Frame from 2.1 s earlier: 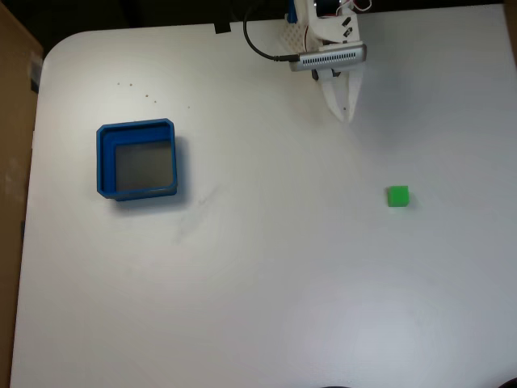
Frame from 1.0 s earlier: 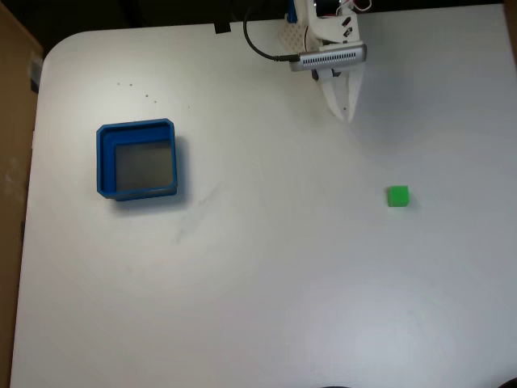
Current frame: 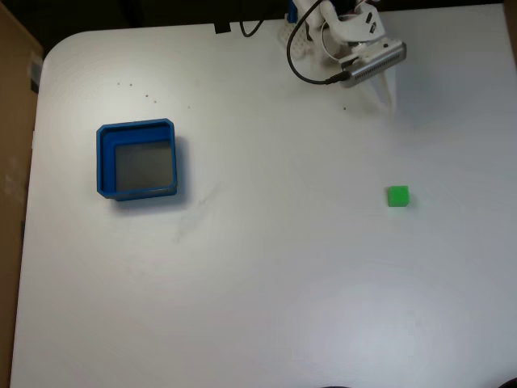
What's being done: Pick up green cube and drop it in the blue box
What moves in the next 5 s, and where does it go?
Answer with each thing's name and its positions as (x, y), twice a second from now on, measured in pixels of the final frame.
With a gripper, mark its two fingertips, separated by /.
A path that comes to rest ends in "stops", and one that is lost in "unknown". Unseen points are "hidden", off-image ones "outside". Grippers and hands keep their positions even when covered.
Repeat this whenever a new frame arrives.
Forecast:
gripper: (395, 111)/(395, 111) (417, 109)/(417, 109) (425, 121)/(423, 122) (430, 133)/(410, 143) (431, 136)/(411, 146) (428, 153)/(406, 162) (430, 176)/(409, 184) (413, 189)/(393, 195) (413, 194)/(393, 200) (414, 199)/(394, 205) (414, 199)/(394, 205)

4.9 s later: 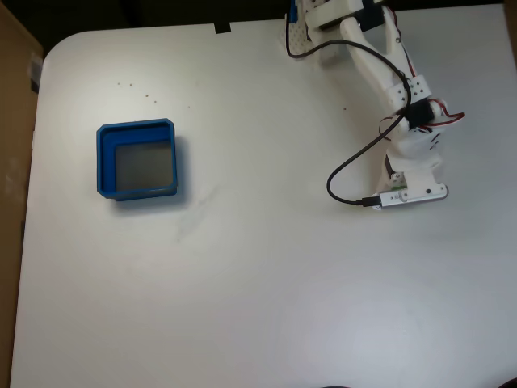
green cube: (398, 196) (398, 196) (401, 196) (398, 190) (371, 171) (270, 147) (194, 136) (134, 133) (128, 144) (127, 148) (136, 165)
gripper: (414, 199)/(394, 205) (414, 199)/(395, 204) (414, 198)/(405, 201) (414, 192)/(405, 195) (391, 174)/(382, 177) (278, 157)/(268, 155) (187, 137)/(179, 131) (136, 142)/(129, 135) (129, 152)/(124, 146) stops

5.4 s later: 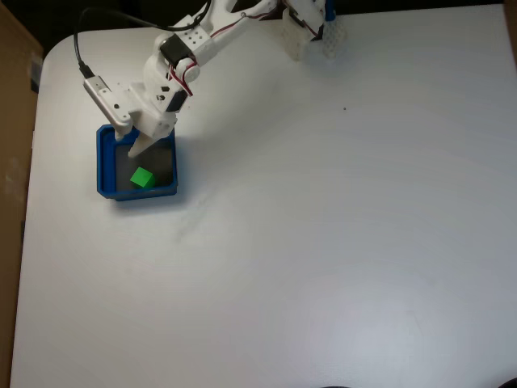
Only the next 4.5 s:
gripper: (129, 156)/(121, 147) (139, 148)/(131, 138) (143, 98)/(133, 87) (169, 54)/(159, 43) (216, 83)/(206, 74) (230, 94)/(220, 86) (242, 106)/(232, 99) (295, 125)/(281, 123) (339, 126)/(326, 128) (343, 125)/(341, 125)

